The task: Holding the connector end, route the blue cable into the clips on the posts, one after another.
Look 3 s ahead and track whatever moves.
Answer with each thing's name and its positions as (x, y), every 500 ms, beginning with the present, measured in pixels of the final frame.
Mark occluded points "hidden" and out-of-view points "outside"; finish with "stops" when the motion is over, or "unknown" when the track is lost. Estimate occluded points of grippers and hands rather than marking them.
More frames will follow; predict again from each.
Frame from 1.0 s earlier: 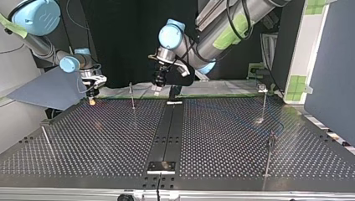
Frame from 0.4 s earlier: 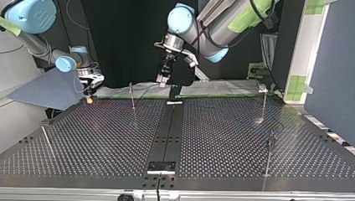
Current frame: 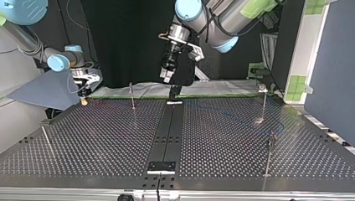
robot's left gripper: (164, 77) (168, 70) stops
robot's right gripper: (87, 100) (80, 108) stops

